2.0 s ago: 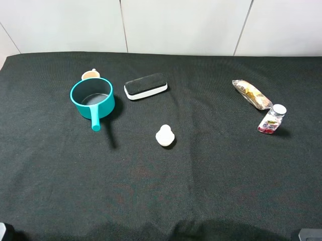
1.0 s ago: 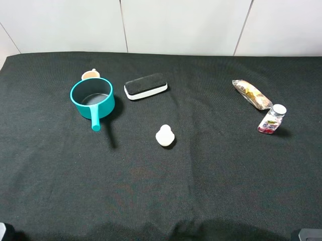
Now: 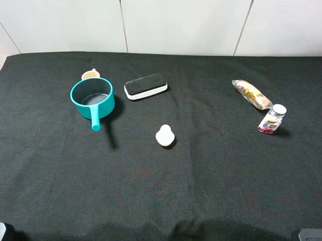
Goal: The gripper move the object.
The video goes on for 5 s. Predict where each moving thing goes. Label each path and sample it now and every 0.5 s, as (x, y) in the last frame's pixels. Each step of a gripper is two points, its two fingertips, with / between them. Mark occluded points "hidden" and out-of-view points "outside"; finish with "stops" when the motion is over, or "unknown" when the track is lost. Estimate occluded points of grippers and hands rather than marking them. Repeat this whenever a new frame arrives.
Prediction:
black robot gripper: outside outside outside (1, 96)/(0, 88) (15, 90)/(0, 81) (32, 82)/(0, 73) (55, 79)/(13, 70) (85, 86)/(48, 76) (116, 98)/(83, 84) (140, 109)/(109, 92) (164, 124)/(135, 103)

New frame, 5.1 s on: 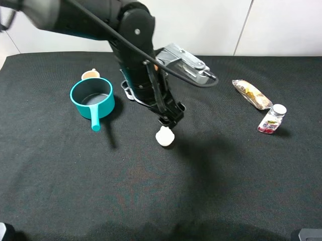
black robot gripper: (170, 128)/(141, 105) (176, 138)/(150, 116) (177, 142)/(152, 121) (177, 144)/(153, 123) (177, 146)/(153, 126) (176, 146)/(153, 126) (176, 147)/(153, 128) (177, 146)/(155, 127) (178, 145)/(155, 125) (175, 146)/(154, 128) (171, 145)/(155, 131)

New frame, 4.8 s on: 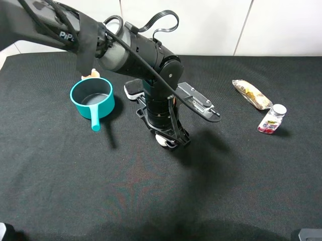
small white figurine: (165, 136) (165, 136) (165, 135) (165, 135) (167, 129) (170, 122) (175, 105) (175, 87) (165, 73) (164, 69) (168, 72)
black robot gripper: (172, 146)/(154, 130) (170, 145)/(158, 133) (169, 144)/(160, 134) (169, 144)/(160, 134) (171, 139)/(162, 129) (174, 132)/(166, 121) (180, 116)/(170, 105) (180, 97)/(170, 88) (171, 82)/(159, 73) (169, 78)/(158, 70) (172, 81)/(162, 74)

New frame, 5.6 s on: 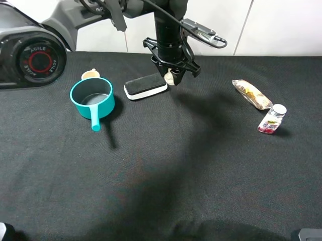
small white figurine: (172, 76) (171, 85) (168, 93) (169, 95) stops
black robot gripper: (176, 85)/(167, 78) (174, 93)/(166, 86) (172, 101)/(163, 94) (172, 103)/(163, 96) (172, 103)/(163, 96) (172, 103)/(163, 95) (172, 103)/(162, 95) (173, 105)/(159, 94) (175, 106)/(158, 94) (178, 109)/(155, 92) (179, 110)/(154, 92)

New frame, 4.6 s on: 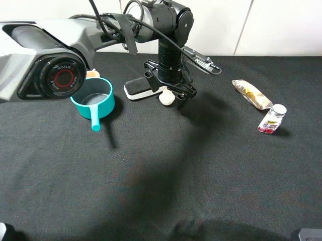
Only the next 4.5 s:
black robot gripper: (179, 109)/(154, 92) (180, 109)/(153, 91) (181, 88)/(152, 70) (182, 67)/(151, 49) (183, 56)/(150, 38) outside outside outside outside outside

